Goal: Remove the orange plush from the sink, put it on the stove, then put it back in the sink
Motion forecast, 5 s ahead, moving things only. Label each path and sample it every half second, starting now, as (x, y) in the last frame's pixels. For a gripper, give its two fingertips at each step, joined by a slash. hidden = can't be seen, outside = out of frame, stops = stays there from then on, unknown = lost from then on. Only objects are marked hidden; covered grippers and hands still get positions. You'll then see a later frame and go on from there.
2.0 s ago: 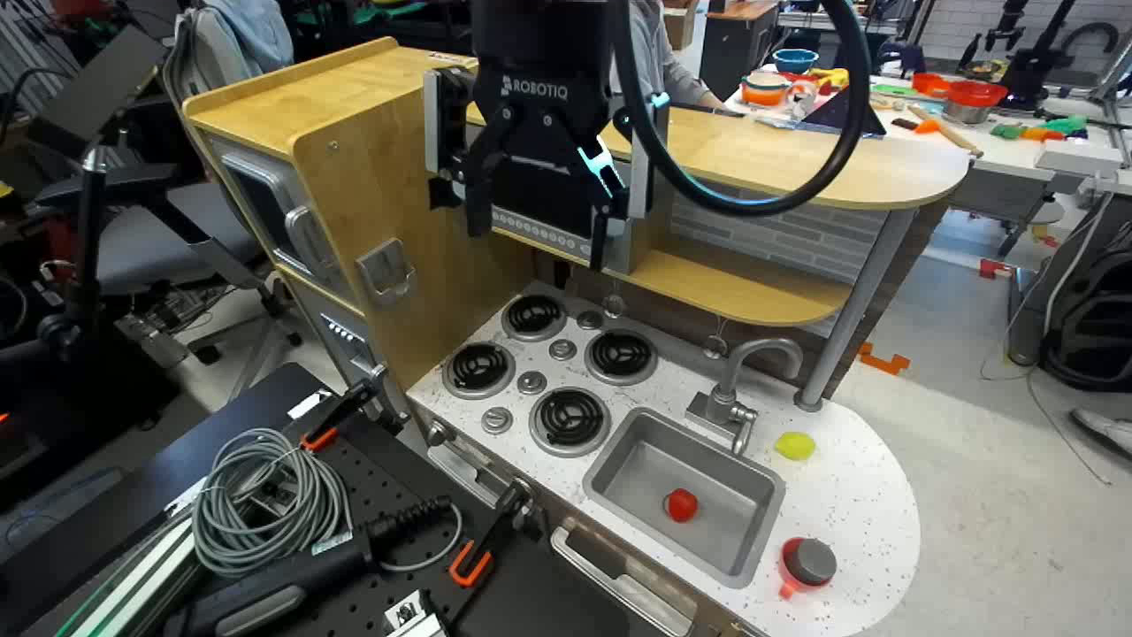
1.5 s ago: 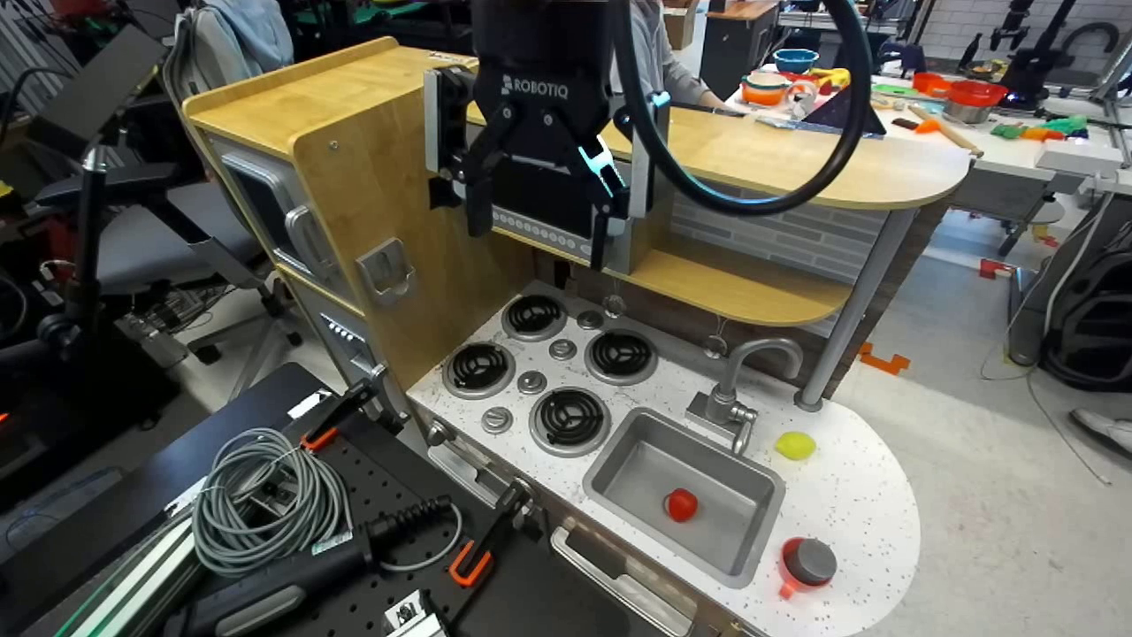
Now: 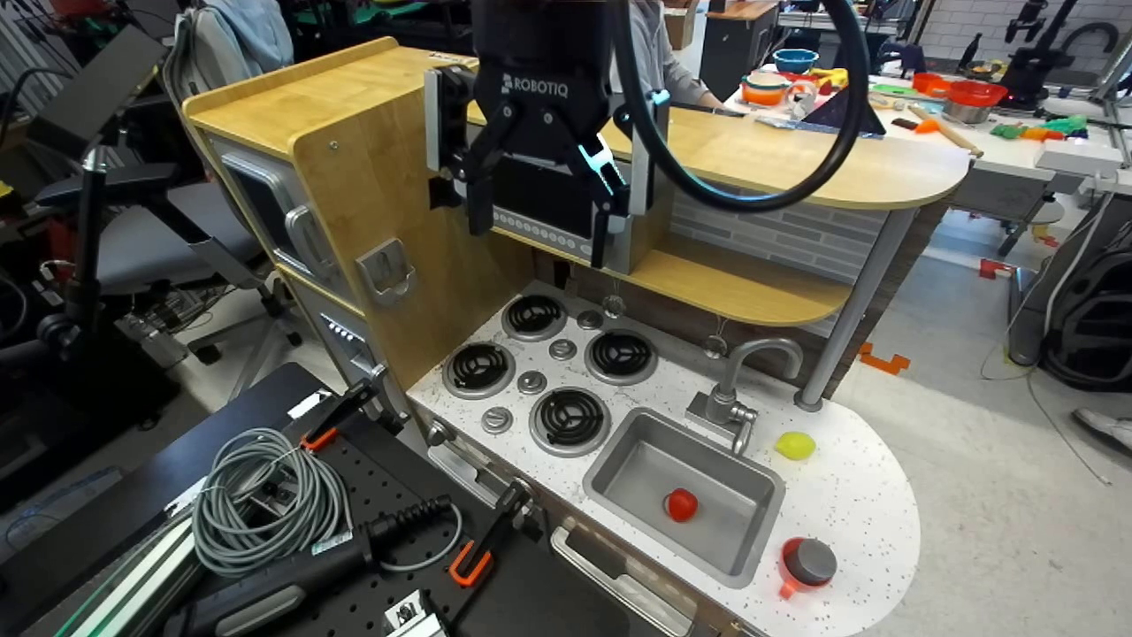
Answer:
gripper: (602, 262)/(491, 234) (681, 373)/(577, 343) (746, 474)/(654, 433) (761, 511)/(679, 468) (755, 534)/(681, 496) (751, 545)/(683, 514) (720, 541)/(661, 512) (713, 529)/(658, 501) (712, 533)/(659, 507) (702, 526)/(661, 507) (694, 511)/(670, 500)

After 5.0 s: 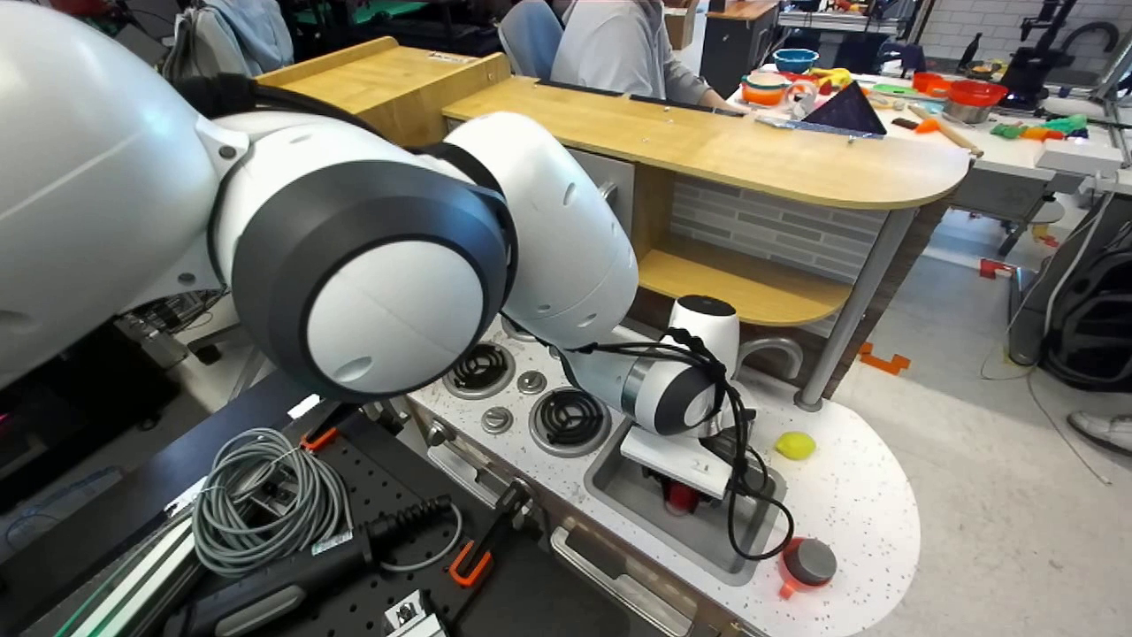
red-orange plush: (683, 495) (678, 470) (655, 472) (630, 453) (608, 432) (592, 433) (576, 433) (571, 432) (574, 429) (573, 428) (575, 419)
gripper: (694, 511)/(670, 500) (694, 482)/(668, 472) (665, 497)/(637, 485) (644, 469)/(617, 459) (622, 447)/(596, 439) (600, 443)/(575, 436) (578, 445)/(552, 439) (588, 448)/(562, 445) (586, 447)/(560, 444) (587, 441)/(561, 439) (589, 429)/(565, 424)

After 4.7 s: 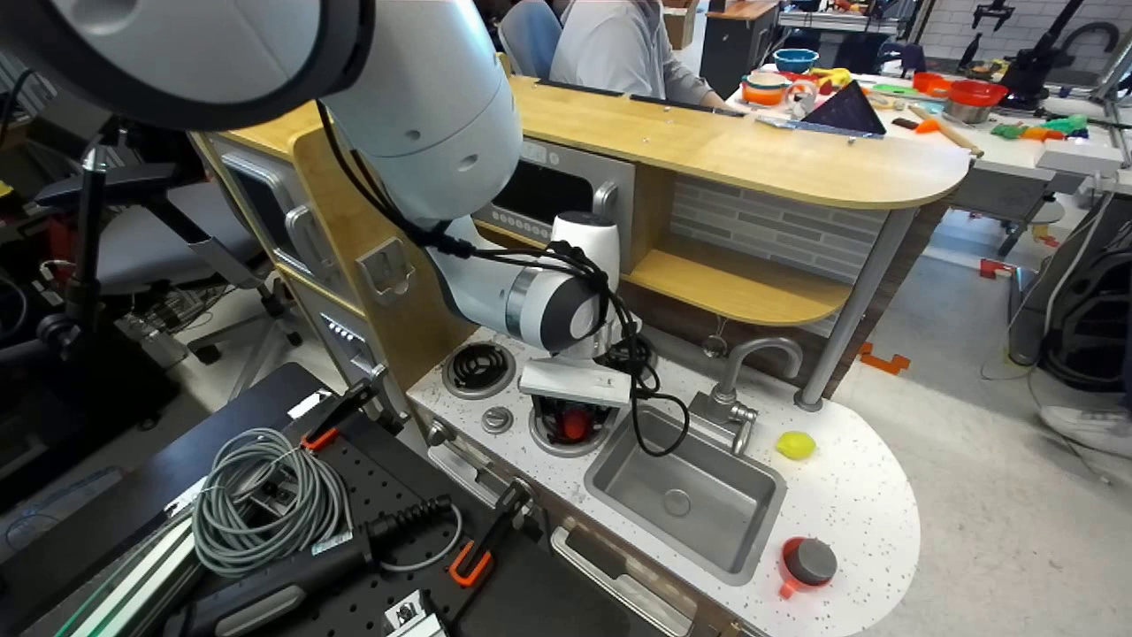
red-orange plush: (575, 423) (576, 416) (573, 411) (571, 411) (576, 412) (582, 412) (607, 421) (661, 442) (688, 467) (685, 489) (682, 498)
gripper: (589, 436)/(564, 433) (588, 424)/(564, 418) (599, 429)/(558, 417) (610, 426)/(559, 412) (611, 425)/(561, 410) (600, 426)/(570, 417) (615, 433)/(589, 424) (685, 459)/(656, 449) (708, 486)/(678, 473) (704, 508)/(676, 494) (697, 521)/(670, 506)

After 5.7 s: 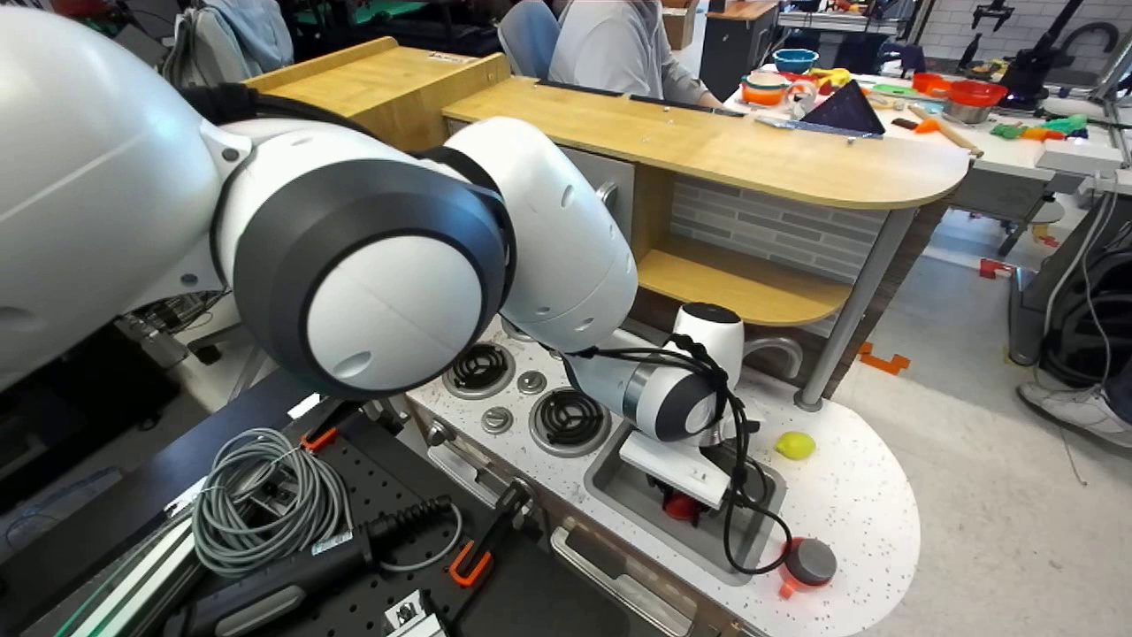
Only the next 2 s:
gripper: (697, 522)/(670, 508) (705, 520)/(656, 494) (717, 496)/(661, 471) (715, 506)/(652, 474) (723, 501)/(651, 465)

